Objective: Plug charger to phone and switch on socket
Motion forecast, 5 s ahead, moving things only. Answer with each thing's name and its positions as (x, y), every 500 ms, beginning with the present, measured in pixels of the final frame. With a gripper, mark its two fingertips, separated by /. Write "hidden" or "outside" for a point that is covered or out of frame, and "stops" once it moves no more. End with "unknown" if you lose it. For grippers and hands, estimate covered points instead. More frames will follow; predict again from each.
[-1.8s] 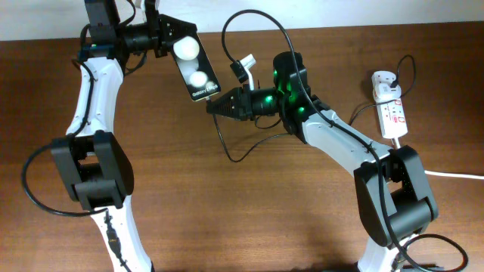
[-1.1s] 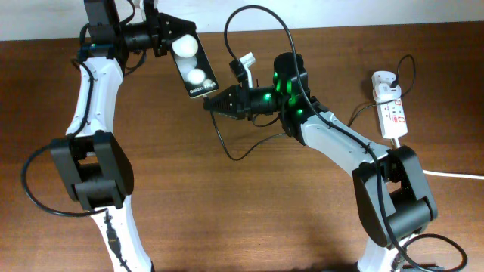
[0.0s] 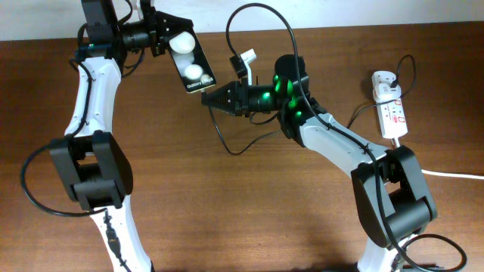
black smartphone: (190, 59) (184, 55) (178, 52) (181, 47) (181, 49) stops
robot's left gripper: (193, 26)/(193, 26) (186, 20)/(185, 19) (162, 18)/(162, 17) (181, 4)/(181, 3) (183, 10)/(183, 9) (187, 12)/(187, 11) (188, 14)/(188, 13) (188, 15)/(188, 15) (188, 14)/(188, 13) (183, 13)/(183, 13) (188, 14)/(188, 13)
robot's right gripper: (204, 98)/(204, 98) (210, 83)/(210, 83) (206, 94)/(206, 94) (195, 95)/(195, 95) stops

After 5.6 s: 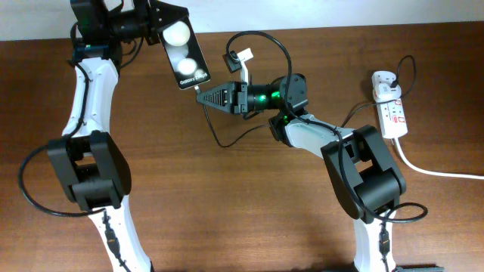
black smartphone: (184, 52) (184, 54) (184, 54) (184, 55) (183, 56) (176, 61) (166, 61) (208, 63) (218, 70) (229, 89) (244, 105)
black charger cable: (306, 126) (306, 126) (306, 126) (306, 126) (306, 127) (303, 129) (300, 133) (312, 137) (314, 140) stops
robot's left gripper: (188, 14)/(188, 14) (190, 15)/(190, 15) (190, 17)/(190, 16) (189, 17)/(189, 16) (189, 17)/(189, 16) (175, 22)/(175, 21) (168, 23)/(168, 22) (222, 29)/(222, 28) (213, 31)/(213, 30) (236, 58)/(236, 58) (258, 78)/(258, 78)
robot's right gripper: (198, 97)/(198, 97) (198, 98)/(198, 98) (198, 99)/(198, 99) (197, 97)/(197, 97) (197, 97)/(197, 97) (203, 79)/(204, 82) (285, 60)/(297, 79) (313, 95)/(343, 108) (285, 114)/(318, 119) stops

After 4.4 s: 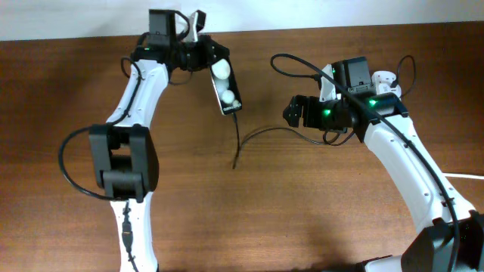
black smartphone: (225, 85) (242, 104) (251, 112) (255, 121) (254, 125) stops
black charger cable: (314, 141) (314, 144) (315, 145) (316, 149) stops
robot's left gripper: (226, 52)/(227, 51) (256, 74)/(257, 74) (261, 83)/(262, 82) (261, 94)/(265, 93) (249, 101)/(272, 92) (232, 112)/(257, 95) (203, 68)/(239, 68) stops
robot's right gripper: (285, 114)/(318, 119) (284, 115)/(316, 119) (283, 116)/(314, 120) (282, 117)/(313, 121) (282, 117)/(313, 121) (282, 118)/(312, 122) (282, 119)/(313, 123) (367, 94)/(397, 109) (400, 88)/(427, 102) (388, 88)/(414, 99) (379, 91)/(406, 101)

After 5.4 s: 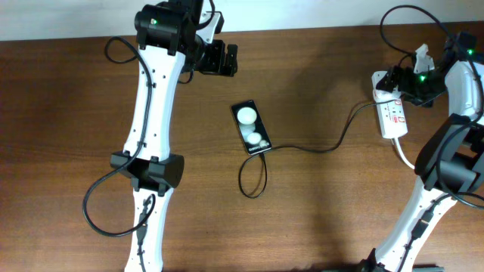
robot's left gripper: (201, 67)/(236, 69) (201, 67)/(236, 69) (201, 67)/(236, 69) (201, 67)/(236, 69) (201, 67)/(236, 69) (201, 67)/(236, 69) (201, 61)/(236, 63) (178, 59)/(216, 62) (147, 101)/(187, 102) (121, 136)/(164, 135) (116, 166)/(157, 161)
robot's right gripper: (377, 86)/(403, 97) (371, 87)/(396, 98) (370, 90)/(396, 100) (362, 93)/(387, 105) (397, 82)/(434, 95) (403, 86)/(444, 99) stops

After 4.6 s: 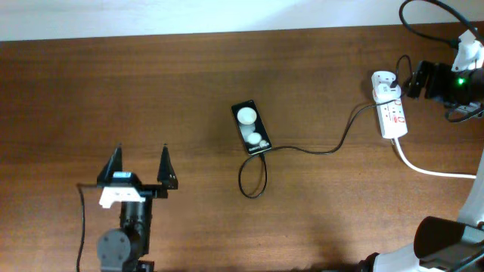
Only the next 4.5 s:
robot's left gripper: (120, 147)/(163, 146) (114, 170)/(154, 164) (124, 174)/(164, 171) stops
robot's right gripper: (403, 87)/(444, 99) (403, 87)/(444, 99) (403, 87)/(444, 99) (403, 87)/(444, 99) (404, 84)/(445, 96) (368, 102)/(411, 98) (358, 143)/(404, 138) (352, 159)/(391, 163) (338, 164)/(378, 160) (336, 165)/(376, 160)

